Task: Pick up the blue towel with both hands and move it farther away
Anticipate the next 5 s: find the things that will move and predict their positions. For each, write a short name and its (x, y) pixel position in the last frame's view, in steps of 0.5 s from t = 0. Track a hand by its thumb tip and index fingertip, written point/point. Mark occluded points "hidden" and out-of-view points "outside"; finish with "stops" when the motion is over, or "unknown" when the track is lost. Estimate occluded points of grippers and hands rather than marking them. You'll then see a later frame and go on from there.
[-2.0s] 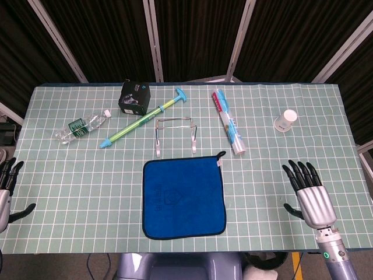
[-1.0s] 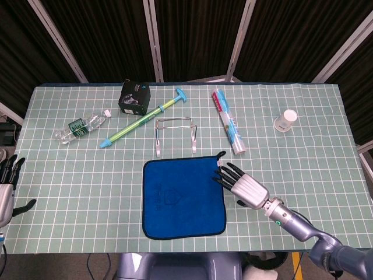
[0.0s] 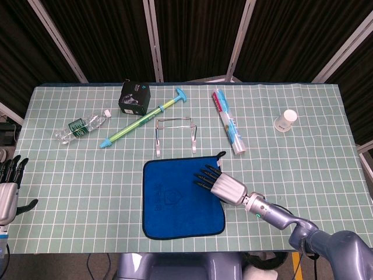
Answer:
left hand: (37, 200)/(28, 158) (37, 200)/(27, 158) (43, 199)/(35, 157) (91, 198)/(105, 176) (123, 198)/(139, 183) (135, 199)/(152, 185) (140, 199)/(156, 185) (144, 198)/(159, 185) (145, 198)/(160, 185) (150, 198)/(165, 187) (144, 197)/(157, 185)
right hand: (219, 198)/(194, 181) (215, 198)/(201, 187) (213, 197)/(206, 190) (211, 197)/(205, 191) (212, 197)/(206, 189) stops

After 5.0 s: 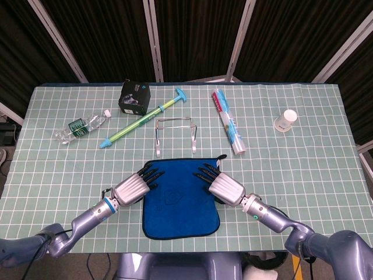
blue towel: (181, 198) (182, 198) (182, 198) (182, 197) (178, 187) (169, 164) (159, 143) (154, 129) (156, 132) (157, 135) (161, 138)
left hand: (144, 197)/(157, 185) (148, 196)/(160, 186) (151, 195)/(162, 188) (151, 193)/(160, 187) (148, 182)/(158, 170) (142, 156)/(150, 141) (131, 130)/(137, 114) (124, 119)/(131, 103) (122, 124)/(128, 108) (124, 127)/(128, 114) (126, 131)/(130, 118)
right hand: (214, 197)/(204, 188) (214, 197)/(204, 188) (215, 197)/(206, 188) (215, 197)/(206, 188) (209, 186)/(200, 176) (197, 156)/(187, 143) (188, 130)/(179, 116) (185, 120)/(177, 103) (189, 124)/(182, 110) (191, 128)/(184, 114) (194, 129)/(188, 116)

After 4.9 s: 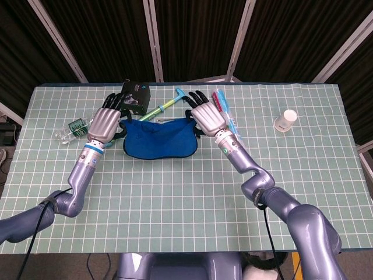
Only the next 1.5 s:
left hand: (126, 131)/(130, 118) (128, 132)/(132, 119) (123, 134)/(126, 107) (104, 139)/(105, 106)
right hand: (194, 129)/(187, 116) (196, 129)/(189, 116) (200, 132)/(189, 107) (218, 143)/(206, 110)

